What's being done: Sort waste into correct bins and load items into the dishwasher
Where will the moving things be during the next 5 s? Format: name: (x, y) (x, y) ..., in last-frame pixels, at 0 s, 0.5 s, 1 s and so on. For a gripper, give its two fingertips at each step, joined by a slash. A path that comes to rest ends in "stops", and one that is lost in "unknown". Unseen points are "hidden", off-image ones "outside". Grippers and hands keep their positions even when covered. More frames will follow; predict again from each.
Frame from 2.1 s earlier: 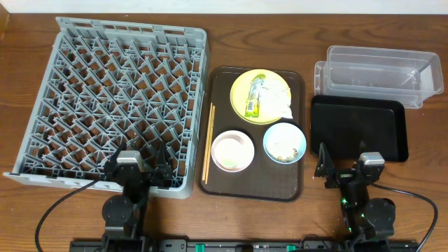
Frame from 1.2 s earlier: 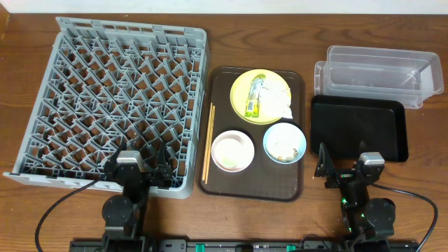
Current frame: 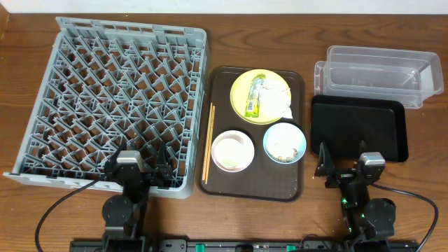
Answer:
yellow-green snack wrapper: (255, 96) (255, 96) (255, 96) hidden hidden hidden (273, 83) (297, 82) (336, 82) (351, 82) (351, 82)
robot's left gripper: (128, 145)/(163, 143) (130, 151)/(163, 147) (124, 162)/(160, 155) (121, 165)/(159, 157) stops
robot's right gripper: (323, 144)/(359, 143) (324, 143)/(359, 144) (314, 122)/(351, 120) (282, 80)/(312, 70) (241, 99)/(266, 94) (240, 109)/(258, 109) (250, 111)/(250, 111) (302, 67)/(302, 67) (346, 61)/(364, 74) (303, 69)/(325, 74) (262, 101)/(283, 96)

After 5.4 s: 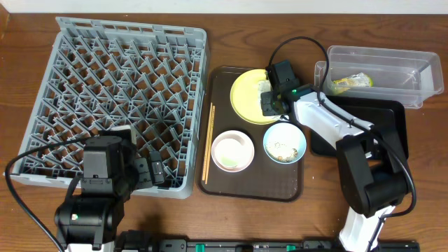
crumpled white napkin: (274, 99) (273, 100) (272, 100) (273, 98) (345, 56) hidden hidden (358, 81) stops
robot's right gripper: (270, 103)/(275, 102) (307, 58)/(318, 59) (262, 101)/(279, 100) (269, 104)/(269, 104) (344, 57)/(344, 57) (360, 57)/(376, 72) (319, 88)/(340, 93) (272, 142)/(287, 136) (258, 155)/(267, 149) (260, 156)/(267, 153) (261, 157)/(267, 154)

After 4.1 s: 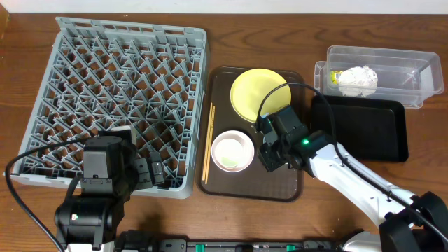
light blue bowl: hidden hidden (284, 143) (283, 143) (283, 143) hidden (282, 146) (304, 116) (320, 110) (324, 113) (335, 113)
rice and food scraps: hidden hidden hidden hidden hidden hidden hidden hidden (328, 122) (332, 124) (337, 127)
robot's right gripper: (259, 156)/(267, 151) (260, 156)/(267, 153) (262, 158)/(268, 156) (265, 158)/(267, 157) (266, 156)/(266, 156) (266, 157)/(266, 157) (263, 149)/(263, 149) (281, 121)/(281, 121) (318, 104)/(318, 104) (323, 103)/(323, 103) (337, 103)/(337, 103)

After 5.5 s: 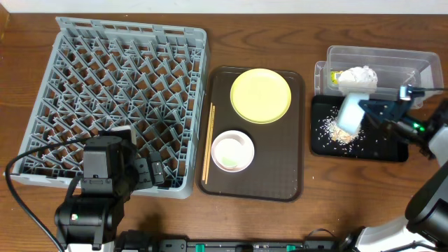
light blue bowl: (352, 113) (368, 115) (372, 117) (372, 116) (367, 113) (342, 107) (303, 93) (264, 80) hidden hidden hidden
rice and food scraps: (342, 130) (352, 131) (356, 133) stops
robot's right gripper: (361, 103)/(361, 103) (383, 105)/(383, 105) (387, 105)/(387, 105) (389, 102)/(389, 102) (377, 99)/(377, 99) (371, 98)/(371, 98) (323, 83)/(323, 83) (266, 75)/(266, 75) (252, 95)/(252, 95) (253, 100)/(253, 100) (245, 113)/(258, 103)

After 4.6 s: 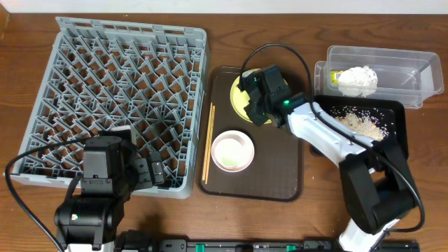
white cup: (230, 153) (230, 153) (234, 146) (245, 119) (237, 114) (231, 115) (231, 111) (232, 110) (226, 106) (212, 96) (160, 121)
robot's left gripper: (121, 166)/(159, 157) (121, 166)/(159, 157) (121, 166)/(159, 157) (139, 156)/(173, 149) (213, 120)/(220, 122) (228, 123)/(229, 129) (236, 112)/(241, 114) (236, 111)/(240, 111) (235, 106)/(241, 109) (225, 97)/(233, 100) (140, 134)/(158, 121)
robot's right gripper: (252, 104)/(253, 104) (240, 112)/(257, 100) (239, 147)/(240, 146) (270, 105)/(270, 105) (240, 108)/(240, 108) (238, 109)/(238, 109) (237, 104)/(237, 104) (237, 104)/(237, 104) (237, 103)/(238, 103) (240, 101)/(244, 99) (271, 124)/(282, 123)

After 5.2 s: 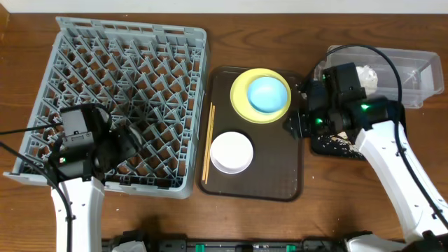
pale pink bowl: (232, 153) (232, 153) (232, 153) (232, 153) (232, 153) hidden hidden (147, 91) (135, 100) stops
robot's left gripper: (114, 154)/(135, 139) (118, 159)/(139, 144) (114, 153)/(141, 134) (201, 135)/(234, 140) (248, 165)/(254, 168) (238, 125)/(239, 126) (165, 85)/(165, 85) (148, 83)/(148, 83) (117, 91)/(115, 79) (103, 88)/(108, 72) (171, 92)/(200, 87)
robot's right gripper: (285, 126)/(299, 124) (287, 126)/(304, 124) (282, 127)/(314, 123) (316, 118)/(351, 123) (316, 120)/(352, 124) (316, 120)/(351, 125) (317, 120)/(352, 125) (317, 120)/(352, 125) (317, 122)/(352, 127) (317, 123)/(352, 128) (332, 127)/(370, 134)

